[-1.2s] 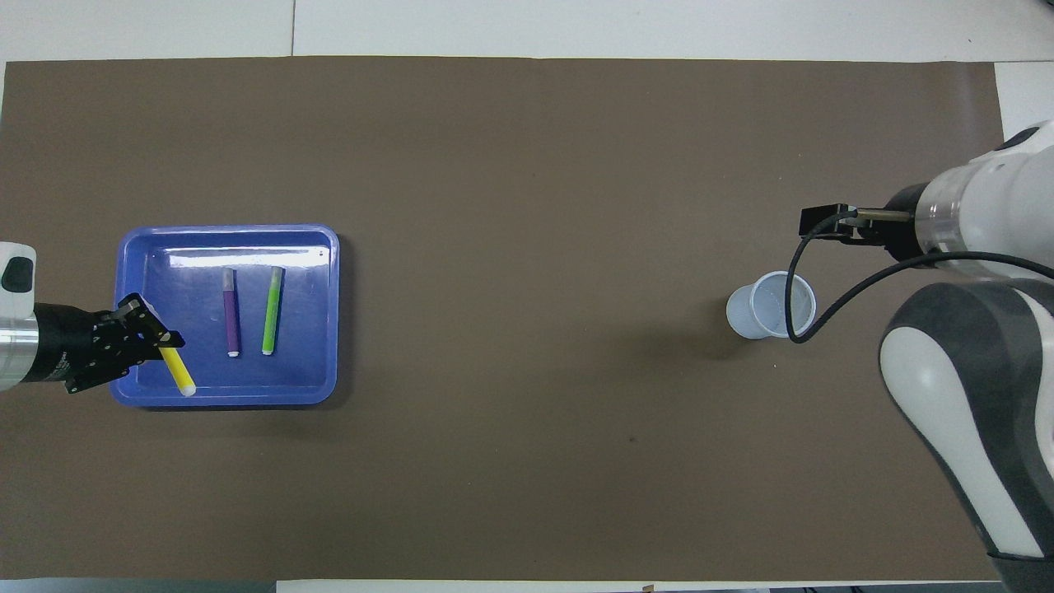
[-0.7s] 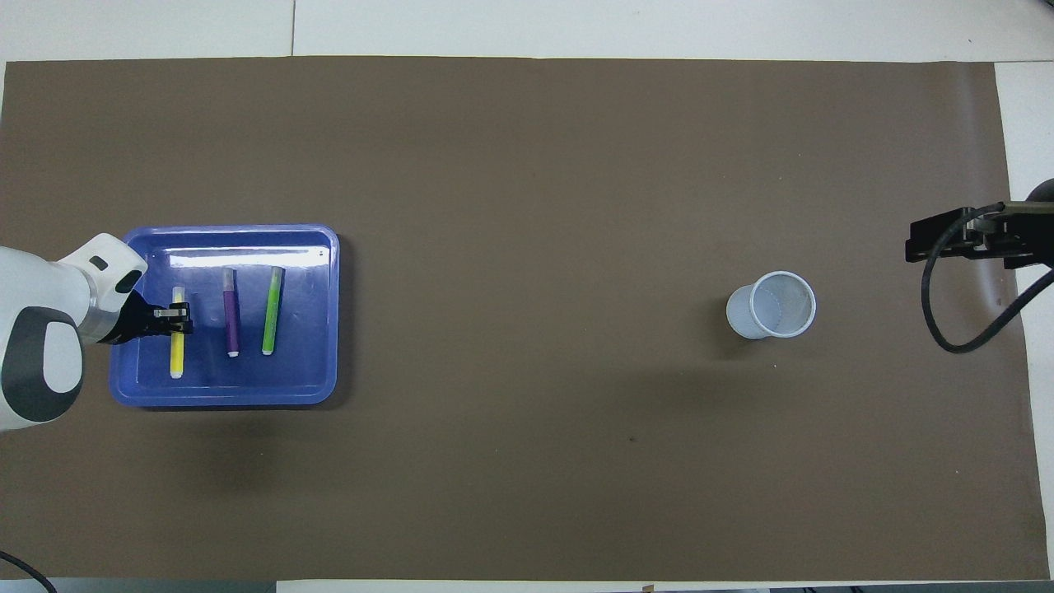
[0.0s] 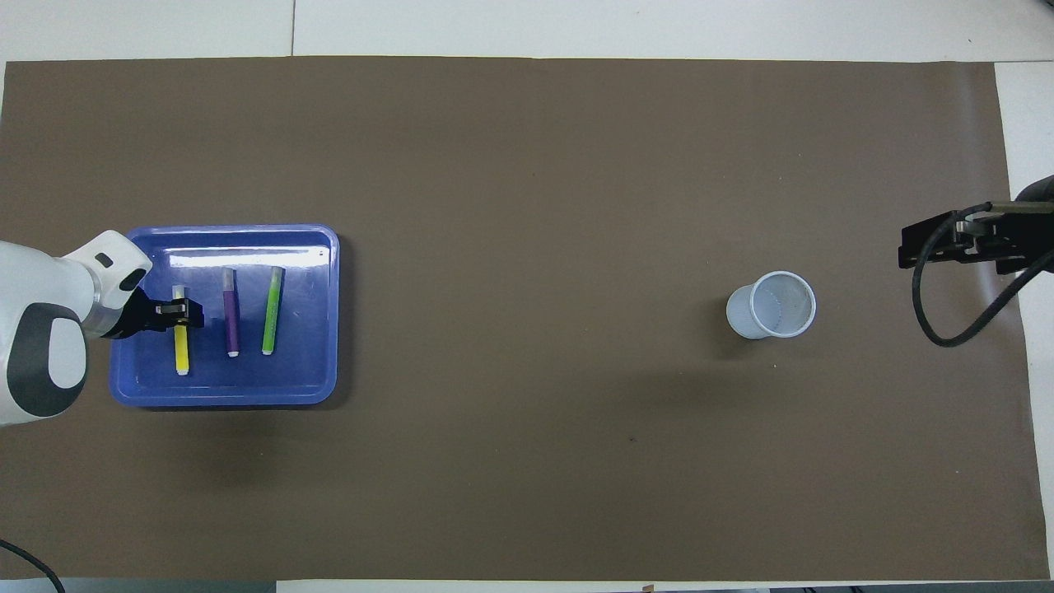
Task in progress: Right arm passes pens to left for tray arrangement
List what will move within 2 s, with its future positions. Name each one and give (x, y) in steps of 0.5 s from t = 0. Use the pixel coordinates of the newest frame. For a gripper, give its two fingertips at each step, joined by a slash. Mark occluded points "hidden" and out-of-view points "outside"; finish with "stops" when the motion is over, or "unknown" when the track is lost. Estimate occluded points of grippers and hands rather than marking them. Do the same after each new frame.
robot's left gripper: (198, 318)/(160, 322) (198, 295)/(137, 300) (180, 281)/(106, 287) (148, 333)/(59, 340) (141, 284)/(48, 290)

